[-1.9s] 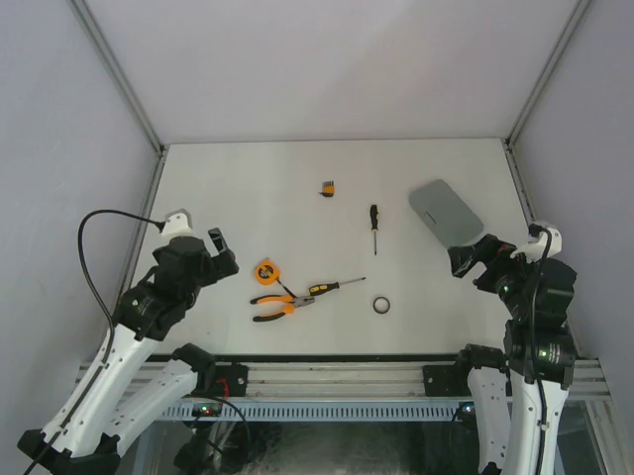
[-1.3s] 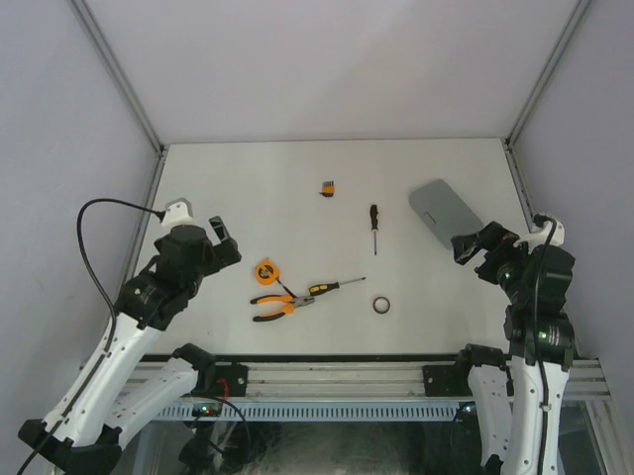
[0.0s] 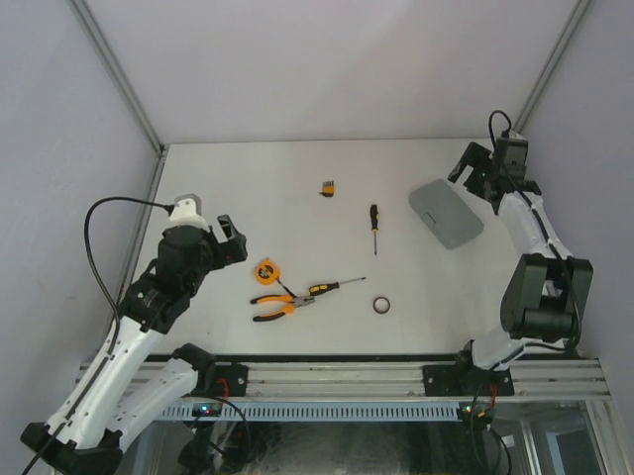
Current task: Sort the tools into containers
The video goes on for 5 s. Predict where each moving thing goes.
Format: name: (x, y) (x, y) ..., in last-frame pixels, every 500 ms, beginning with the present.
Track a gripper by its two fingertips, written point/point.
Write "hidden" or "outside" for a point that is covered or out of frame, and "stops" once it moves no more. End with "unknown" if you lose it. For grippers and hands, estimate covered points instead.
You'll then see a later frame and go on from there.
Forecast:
grey plastic tool case: (446, 214) (446, 214) (432, 219) (417, 224) (403, 230) (401, 231) (401, 231) (401, 231) (401, 231) (401, 231) (395, 233)
robot's right gripper: (453, 176)/(481, 191) (454, 179)/(479, 193) (447, 197)/(470, 211) (421, 213)/(445, 222) (401, 228)/(427, 233) (411, 217)/(436, 225) (404, 215)/(425, 225) (407, 208)/(431, 220) (404, 202)/(429, 214) (396, 211)/(419, 221) (393, 222)/(415, 231)

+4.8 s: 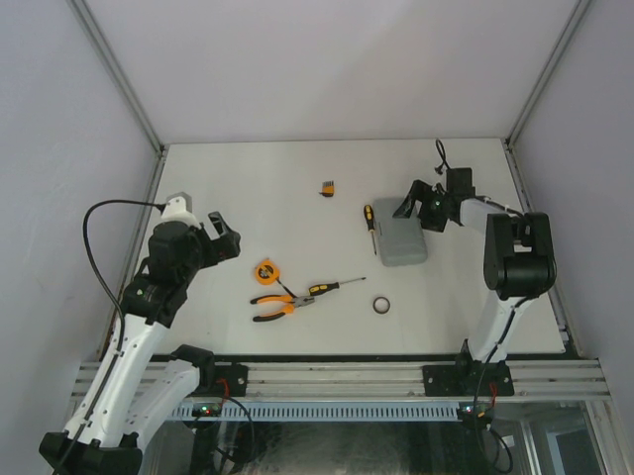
grey plastic tool case: (399, 232) (385, 237) (385, 236) (384, 235) (384, 235) (382, 234) (376, 236) (369, 240) stops
slim black and orange screwdriver: (371, 225) (363, 225) (345, 223) (328, 221) stops
robot's left gripper: (204, 244)/(237, 235) (212, 244)/(243, 235) (229, 246)/(257, 238) (259, 250)/(286, 245) (292, 233)/(316, 231) (286, 232)/(311, 230) (277, 245)/(302, 243) (279, 248)/(303, 245) (298, 241)/(320, 238) (321, 236)/(341, 234) (327, 235)/(344, 233)
robot's right gripper: (394, 216)/(416, 225) (384, 232)/(405, 239) (362, 243)/(382, 245) (383, 237)/(404, 243) (395, 223)/(416, 231) (391, 204)/(408, 216) (377, 213)/(394, 220) (369, 223)/(387, 227) (374, 227)/(395, 232) (371, 237)/(392, 241) (372, 237)/(391, 242)

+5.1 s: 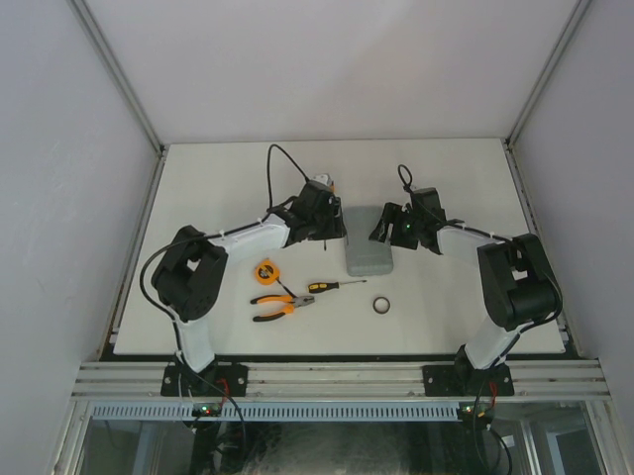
grey plastic tool case: (368, 240) (368, 240) (366, 240) (365, 240) (363, 239) (359, 236) (356, 233) stops
robot's left gripper: (330, 234)/(345, 232) (334, 239)/(346, 238) (334, 239)/(346, 238) (335, 238)/(344, 238) (337, 235)/(340, 235) (335, 232)/(335, 232) (317, 233)/(317, 233) (296, 245)/(298, 245) (314, 227)/(325, 226) (325, 231)/(335, 230) (327, 228)/(336, 226)
robot's right gripper: (372, 237)/(390, 242) (371, 237)/(389, 241) (371, 237)/(389, 241) (372, 237)/(388, 241) (373, 232)/(385, 236) (370, 229)/(382, 233) stops

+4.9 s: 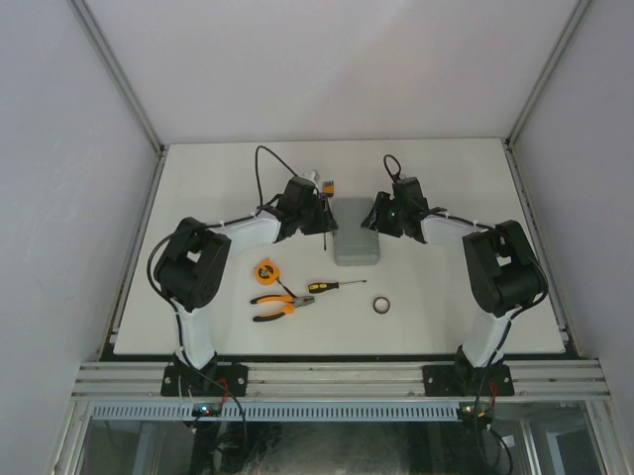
robot's right gripper: (368, 227)/(380, 230) (368, 227)/(380, 230) (368, 227)/(380, 230) (368, 227)/(380, 230) (368, 227)/(380, 230) (368, 227)/(380, 230) (368, 227)/(380, 230) (368, 227)/(380, 230) (368, 227)/(380, 230) (372, 227)/(383, 229) (391, 225)/(405, 227)

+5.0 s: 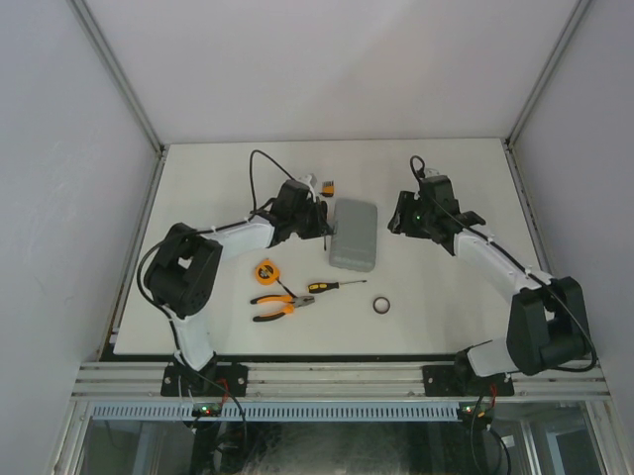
grey plastic tool case: (354, 235) (347, 229) (356, 232) (369, 237) (373, 237) (376, 237) stops
robot's left gripper: (331, 232)/(331, 232) (338, 221)/(338, 221) (347, 215)/(347, 215) (341, 215)/(341, 215) (333, 225)/(333, 225) (330, 232)/(335, 230) (318, 226)/(328, 222) (297, 221)/(313, 218) (279, 246)/(294, 244) (273, 259)/(288, 257) (273, 259)/(287, 257)
robot's right gripper: (392, 225)/(407, 228) (397, 237)/(415, 241) (402, 239)/(420, 243) (406, 240)/(423, 245) (403, 245)/(419, 249) (400, 245)/(416, 250) (398, 245)/(419, 250) (389, 246)/(409, 250) (379, 241)/(393, 242) (374, 231)/(388, 231) (375, 232)/(383, 232)

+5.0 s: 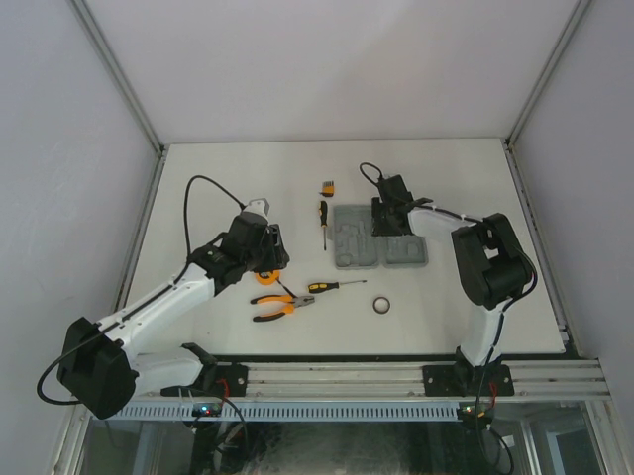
grey plastic tool case: (380, 237) (384, 247) (385, 253) stops
robot's left gripper: (273, 259)/(287, 257) (272, 261)/(286, 259) (272, 262)/(286, 260) (270, 262)/(285, 260) (267, 261)/(282, 259) (265, 266)/(281, 264) (269, 296)/(285, 297) (266, 300)/(288, 304) (271, 290)/(300, 300) (277, 291)/(306, 303) (288, 298)/(304, 306)
robot's right gripper: (375, 232)/(383, 232) (380, 239)/(387, 239) (382, 250)/(388, 249) (375, 248)/(386, 246) (379, 226)/(396, 224) (395, 248)/(415, 250) (388, 266)/(406, 268) (385, 273)/(403, 275) stops

